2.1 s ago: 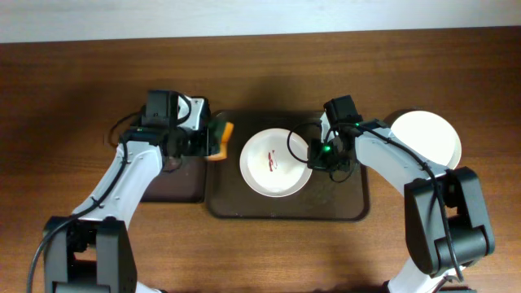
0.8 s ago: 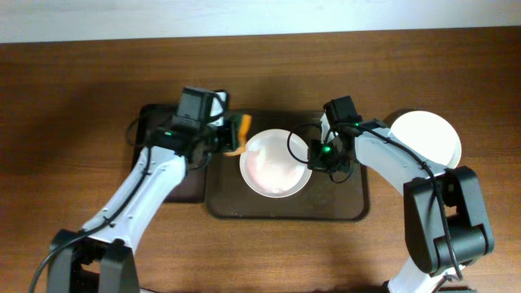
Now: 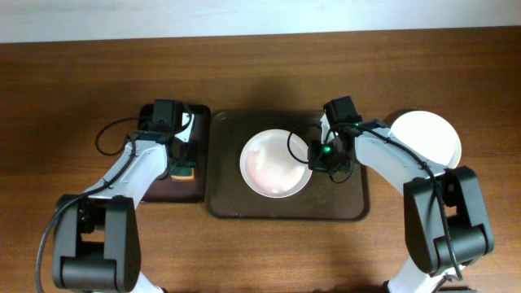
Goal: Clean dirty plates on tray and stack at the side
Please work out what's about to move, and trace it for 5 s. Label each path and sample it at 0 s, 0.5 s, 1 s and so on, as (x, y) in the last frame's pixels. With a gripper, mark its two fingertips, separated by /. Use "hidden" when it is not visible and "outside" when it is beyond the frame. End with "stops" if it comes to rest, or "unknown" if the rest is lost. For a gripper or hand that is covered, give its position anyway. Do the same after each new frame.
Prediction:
white plate: (276, 163) (276, 163) (276, 163) (276, 163) (281, 164) (290, 165) (291, 167) (287, 169) (310, 140) (315, 112) (342, 114)
robot's left gripper: (178, 154)/(193, 156) (177, 157)/(197, 159) (174, 162)/(191, 164) (183, 162)/(195, 164) stops
robot's right gripper: (310, 165)/(312, 166) (310, 166)/(312, 166) (310, 167)/(312, 167) (310, 167)/(312, 167) (310, 164)/(310, 164) (329, 156)/(329, 156) (319, 168)/(332, 168) (320, 167)/(320, 167) (347, 135)/(347, 135) (343, 115)/(344, 115) (361, 115)/(362, 115)

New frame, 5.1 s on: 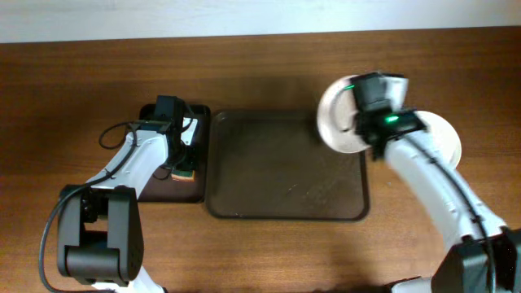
white plate: (348, 114) (395, 132) (423, 142) stops
robot's left gripper: (186, 163)/(192, 164) (185, 163)/(193, 164) (170, 159)/(193, 158) (148, 160)/(189, 157) (128, 170)/(176, 169) (128, 170)/(176, 169) (128, 170)/(176, 169) (128, 170)/(176, 169) (128, 170)/(176, 169) (121, 170)/(169, 168) (122, 180)/(167, 176)
robot's right gripper: (386, 119)/(386, 119) (459, 162)/(460, 163) (382, 135)/(401, 146) (339, 142)/(370, 143) (368, 171)/(416, 170) (384, 161)/(434, 164) (391, 172)/(437, 176) (367, 177)/(409, 176) stops

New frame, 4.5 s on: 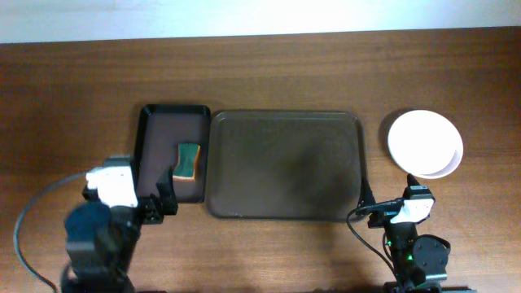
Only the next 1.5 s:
robot's left gripper: (121, 170)/(169, 168) (122, 180)/(167, 176) (130, 187)/(174, 183) (131, 187)/(174, 183)

